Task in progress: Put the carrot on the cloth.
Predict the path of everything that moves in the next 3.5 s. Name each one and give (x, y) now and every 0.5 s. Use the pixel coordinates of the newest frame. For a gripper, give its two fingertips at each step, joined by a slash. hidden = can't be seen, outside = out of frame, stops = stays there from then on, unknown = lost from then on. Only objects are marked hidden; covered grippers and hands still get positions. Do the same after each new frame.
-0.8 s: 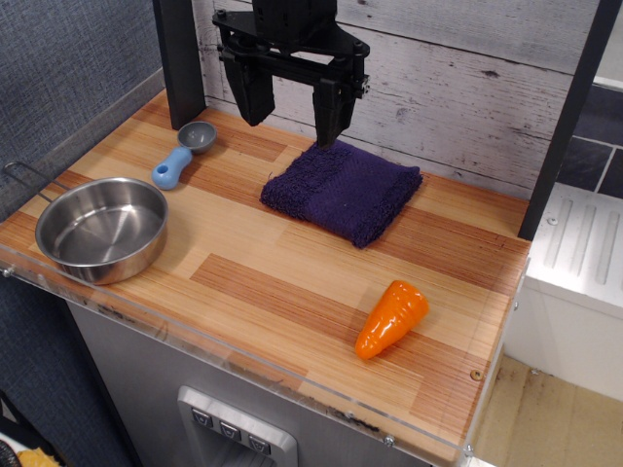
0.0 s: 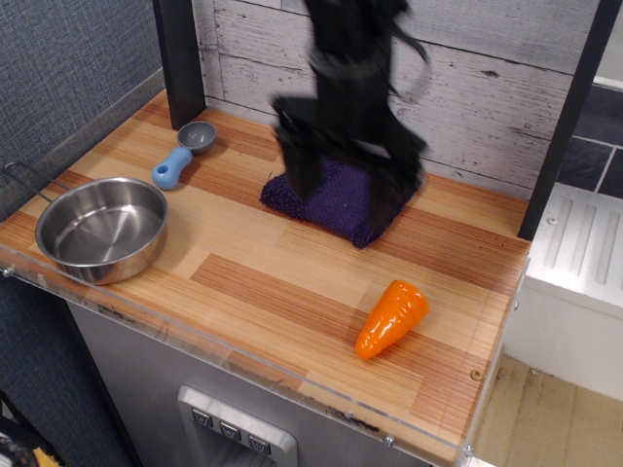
orange toy carrot: (392, 318) (392, 318) (393, 290) (368, 203) (348, 174) (344, 171) stops
black robot gripper: (305, 198)/(379, 226) (345, 299)/(414, 334) (365, 291)/(420, 319) (346, 210)/(394, 227) (327, 184)/(372, 197) (313, 175)/(367, 191) (278, 116)/(345, 131) (227, 145)/(289, 161)

